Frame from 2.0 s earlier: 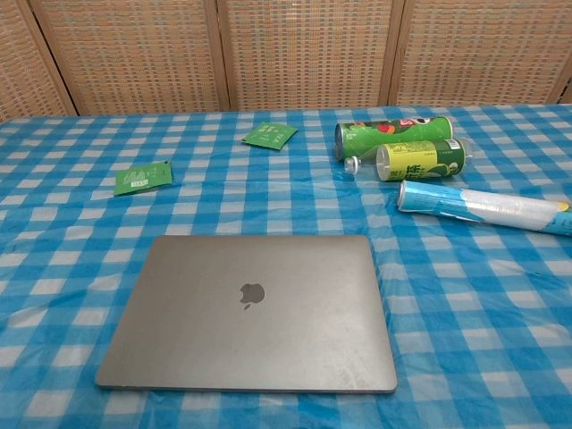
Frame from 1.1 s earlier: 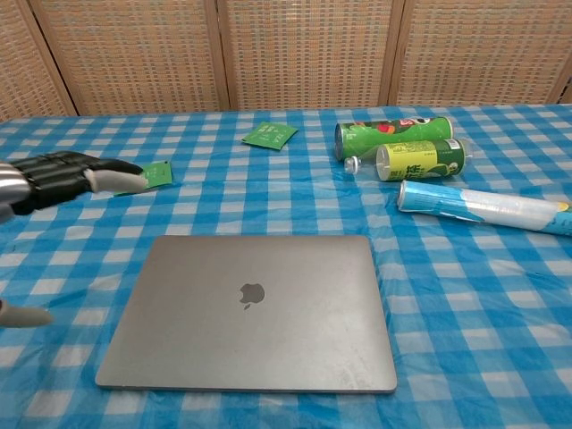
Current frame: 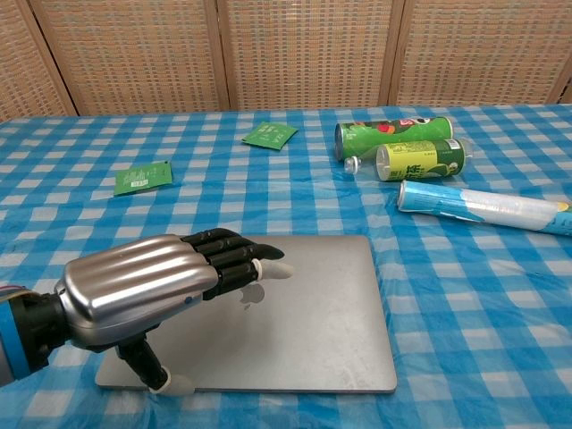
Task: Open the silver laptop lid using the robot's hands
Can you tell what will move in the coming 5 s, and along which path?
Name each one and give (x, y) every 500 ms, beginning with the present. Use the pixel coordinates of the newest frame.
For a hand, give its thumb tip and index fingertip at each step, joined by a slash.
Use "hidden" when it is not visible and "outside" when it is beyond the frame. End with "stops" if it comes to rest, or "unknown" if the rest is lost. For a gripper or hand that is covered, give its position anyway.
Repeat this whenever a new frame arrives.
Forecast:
silver laptop: (252, 314) (252, 314) (252, 314) (254, 311) (262, 299) (267, 282) (266, 260) (255, 250) (255, 248) (259, 247) (260, 243)
left robot hand: (192, 388)/(292, 271) (217, 399)/(311, 288) (236, 398)/(327, 288) (245, 394)/(333, 288) (259, 360)/(337, 276) (267, 306)/(335, 230) (266, 226)/(318, 154) (244, 226)/(287, 169) (247, 215)/(276, 192) (252, 201)/(277, 191) (252, 191)/(277, 181)
right robot hand: outside outside outside outside outside outside outside outside outside (551, 275)/(505, 269) (454, 299)/(401, 302)

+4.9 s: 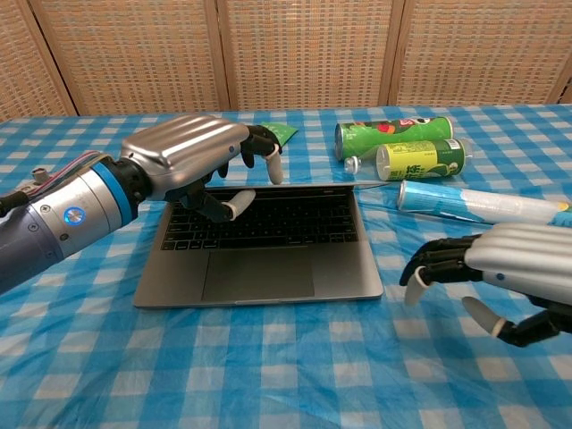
silver laptop: (260, 244) (259, 241) (259, 233) (259, 214) (257, 198) (256, 188) (255, 183) (253, 182) (252, 185) (254, 189) (255, 189)
left robot hand: (253, 192)/(278, 182) (250, 187)/(275, 177) (251, 174)/(276, 164) (254, 135)/(278, 126) (243, 108)/(262, 96) (233, 94)/(246, 78) (225, 85)/(234, 67) (206, 78)/(216, 61) (208, 80)/(221, 26) (199, 21)/(213, 3) outside
right robot hand: (465, 300)/(410, 303) (410, 291)/(364, 298) (385, 288)/(348, 299) (384, 291)/(351, 304) (377, 294)/(347, 309) (377, 299)/(347, 312) (379, 302)/(348, 315) (380, 302)/(349, 315) (383, 303)/(352, 314) (391, 253)/(353, 262) outside

